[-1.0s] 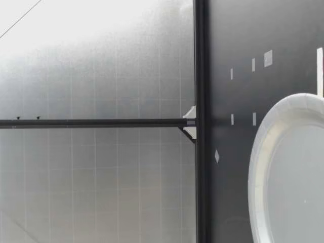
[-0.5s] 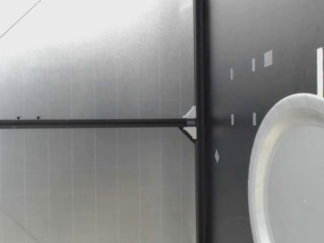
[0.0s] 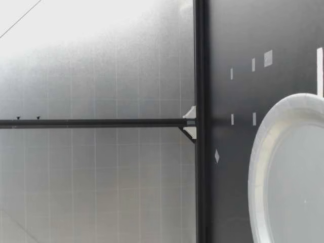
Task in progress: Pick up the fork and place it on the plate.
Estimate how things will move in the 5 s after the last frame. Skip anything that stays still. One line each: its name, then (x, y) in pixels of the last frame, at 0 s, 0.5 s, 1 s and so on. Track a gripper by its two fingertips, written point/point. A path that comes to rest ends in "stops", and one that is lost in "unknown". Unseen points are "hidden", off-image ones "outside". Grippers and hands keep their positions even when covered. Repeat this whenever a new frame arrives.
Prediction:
silver fork: hidden hidden hidden hidden hidden (131, 119) (64, 169) (54, 185) (56, 190) (59, 191) (57, 194)
left gripper: outside outside outside outside outside (136, 93)/(129, 96) (67, 143)/(58, 147) (62, 170)/(49, 172) (65, 179)/(52, 181) (69, 180)/(55, 181) (80, 182)/(41, 180)

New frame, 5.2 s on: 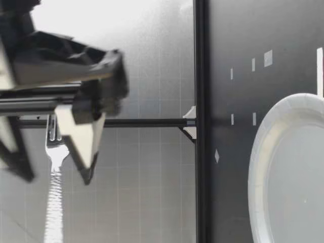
silver fork: (55, 195) (150, 226) (243, 239) (272, 240) (273, 240) (272, 237) (274, 238) stops
left gripper: (88, 183)/(31, 180) outside (27, 83)/(9, 54) (75, 89)/(44, 50) (83, 95)/(51, 57) (84, 96)/(52, 59) (85, 97)/(53, 60) outside outside outside outside

